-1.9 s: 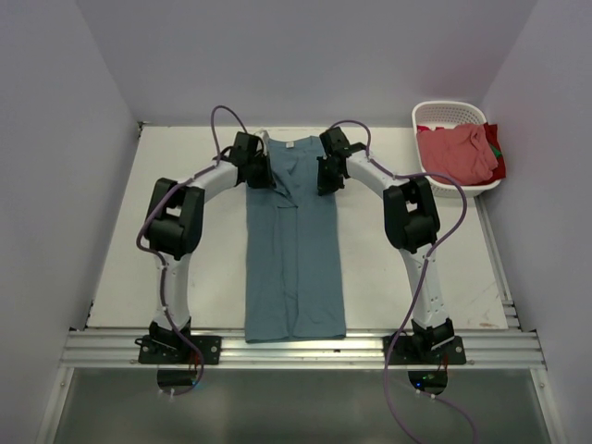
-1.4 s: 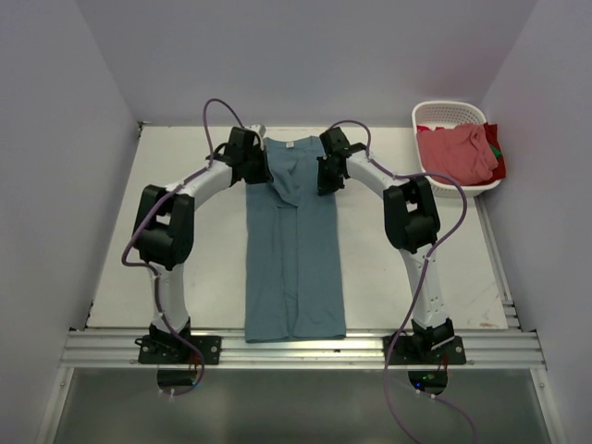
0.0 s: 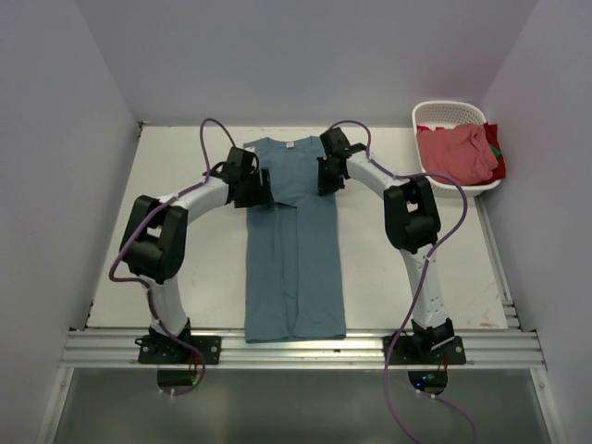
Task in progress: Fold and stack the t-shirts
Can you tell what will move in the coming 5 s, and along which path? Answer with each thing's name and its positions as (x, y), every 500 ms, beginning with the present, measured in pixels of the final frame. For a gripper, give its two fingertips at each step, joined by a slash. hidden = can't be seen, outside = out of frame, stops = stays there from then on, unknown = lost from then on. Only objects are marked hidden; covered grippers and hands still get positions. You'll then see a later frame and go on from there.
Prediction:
robot's left gripper: (255, 205)/(273, 202) (249, 173)/(276, 169) (259, 167)/(266, 166) (255, 155)/(266, 154) (258, 168)/(263, 168) (262, 164)/(262, 164) (246, 152)/(272, 149) (248, 151)/(273, 149) (262, 171)/(283, 171) (233, 225)/(258, 224) (229, 305)/(249, 301)
robot's right gripper: (322, 194)/(322, 194) (322, 194)/(322, 194) (322, 194)/(322, 194) (323, 195)/(323, 195) (323, 195)/(323, 195) (323, 195)/(323, 195) (323, 195)/(323, 195) (323, 195)/(323, 195) (324, 203)/(337, 204) (334, 219)/(356, 219) (335, 303)/(354, 304)

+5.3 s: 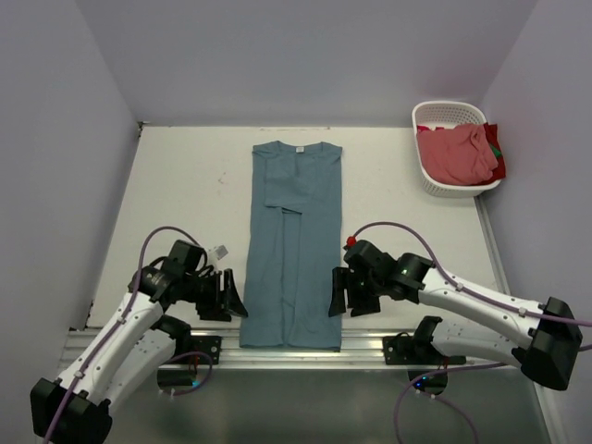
blue t-shirt: (294, 249) (294, 249) (294, 249) (294, 248) (295, 245) (295, 239) (296, 226) (295, 217) (294, 212) (295, 207) (296, 199)
robot's left gripper: (232, 319)/(247, 314) (234, 344)/(253, 342) (237, 344)/(255, 343) (241, 343)/(258, 341) (250, 339)/(251, 339) (264, 312)/(264, 312) (265, 285)/(265, 285) (267, 260)/(267, 260) (262, 242)/(262, 242) (266, 220)/(266, 220) (254, 185)/(277, 182)
robot's right gripper: (330, 314)/(350, 314) (322, 319)/(342, 319) (331, 333)/(347, 334) (329, 346)/(341, 346) (334, 345)/(334, 345) (327, 322)/(327, 322) (330, 293)/(330, 293) (333, 264)/(333, 264) (323, 239)/(323, 239) (329, 226)/(329, 226) (318, 182)/(348, 184)

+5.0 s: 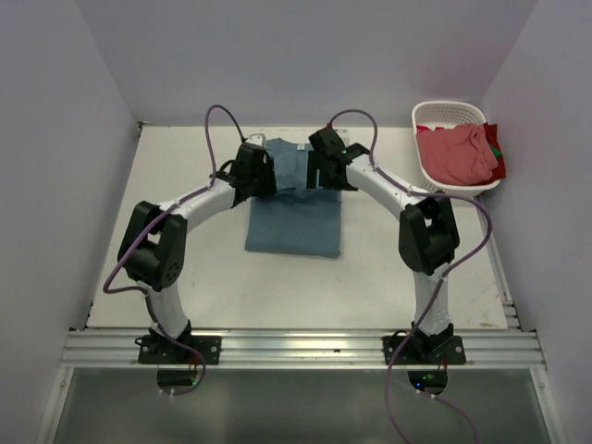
blue t-shirt: (296, 199) (296, 199) (294, 199) (287, 201) (297, 207) (304, 214) (304, 216) (304, 216) (304, 216) (304, 216) (304, 223)
robot's left gripper: (260, 188)/(274, 187) (239, 187)/(267, 182) (286, 196)/(289, 196) (272, 209)/(272, 209) (283, 216)/(283, 216) (301, 228)/(301, 228) (282, 234)/(297, 232) (263, 275)/(282, 275) (269, 275)/(286, 272) (278, 275)/(284, 274) (276, 282)/(276, 282)
robot's right gripper: (317, 186)/(346, 188) (335, 193)/(366, 195) (333, 200)/(333, 200) (330, 208)/(330, 208) (332, 215)/(332, 215) (337, 216)/(337, 216) (335, 219)/(358, 220) (347, 248)/(372, 253) (349, 256)/(368, 262) (359, 261)/(359, 261) (361, 258)/(361, 258)

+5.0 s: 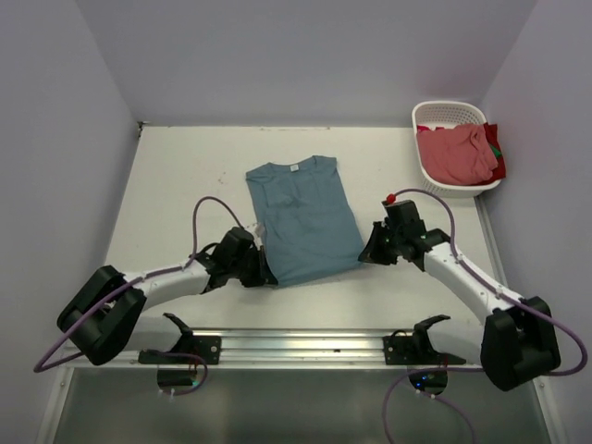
blue t-shirt: (304, 221) (307, 250) (304, 245) (302, 235) (302, 222) (301, 209) (301, 206) (303, 211) (306, 216) (310, 222) (311, 237)
robot's left gripper: (276, 282)/(276, 282) (274, 293)/(274, 293) (261, 249)/(261, 249) (247, 219)/(247, 219) (257, 204)/(257, 204) (236, 169)/(264, 163) (273, 172)/(283, 171) (280, 201)/(284, 199) (270, 214)/(273, 213) (278, 242)/(280, 241) (292, 261)/(300, 260)
robot's right gripper: (361, 258)/(361, 258) (362, 282)/(363, 282) (357, 241)/(358, 241) (340, 197)/(341, 197) (338, 190)/(339, 190) (326, 160)/(354, 163) (321, 165)/(321, 165) (315, 196)/(315, 196) (316, 197)/(316, 197) (322, 182)/(322, 182) (327, 201)/(327, 201)

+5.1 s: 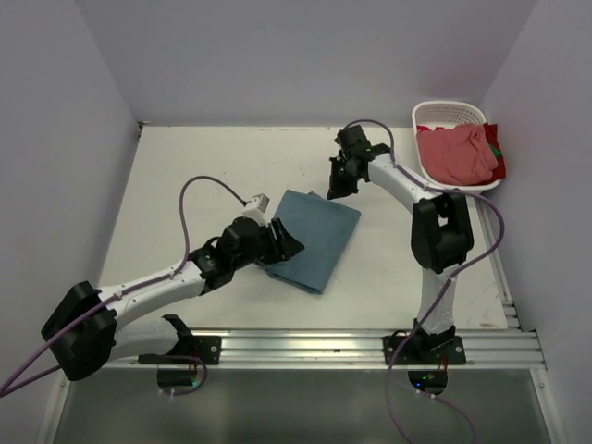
blue t-shirt: (311, 241) (310, 239) (284, 216) (232, 185) (182, 156) (172, 159) (169, 162) (169, 162) (169, 162) (167, 159) (177, 149)
robot's left gripper: (291, 249)/(303, 247) (317, 251)/(317, 251) (293, 222)/(293, 222) (229, 184)/(229, 184) (177, 164)/(177, 164) (169, 166)/(169, 166) (164, 151)/(164, 151) (165, 190)/(169, 168) (167, 209)/(168, 182) (174, 187)/(174, 187) (191, 171)/(191, 171)
robot's right gripper: (329, 198)/(329, 198) (350, 207)/(350, 207) (361, 206)/(361, 206) (361, 207)/(361, 207) (362, 214)/(362, 214) (359, 219)/(359, 219) (359, 227)/(359, 227) (353, 228)/(363, 229) (357, 232)/(366, 232) (362, 233)/(366, 233) (365, 234)/(368, 235)

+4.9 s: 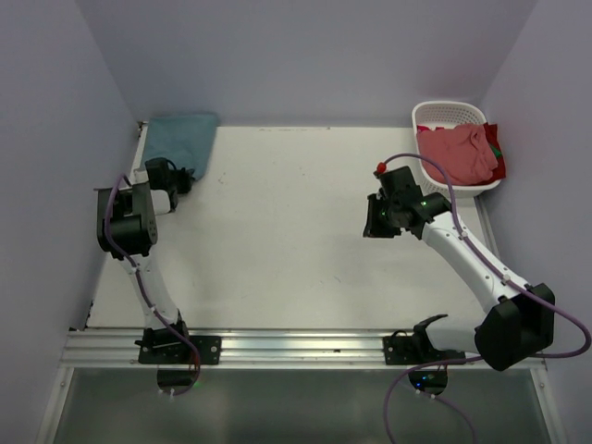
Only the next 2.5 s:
blue t-shirt: (179, 147) (161, 160) (154, 156) (155, 153) (159, 150) (162, 148)
robot's left gripper: (192, 172)/(192, 172) (161, 189)/(161, 189) (151, 189)/(151, 189) (169, 169)/(169, 169) (169, 176)/(166, 150) (185, 152)/(204, 142)
robot's right gripper: (364, 234)/(368, 234) (363, 232)/(365, 232) (360, 233)/(361, 233) (360, 231)/(361, 231) (353, 230)/(370, 231) (359, 212)/(392, 214)

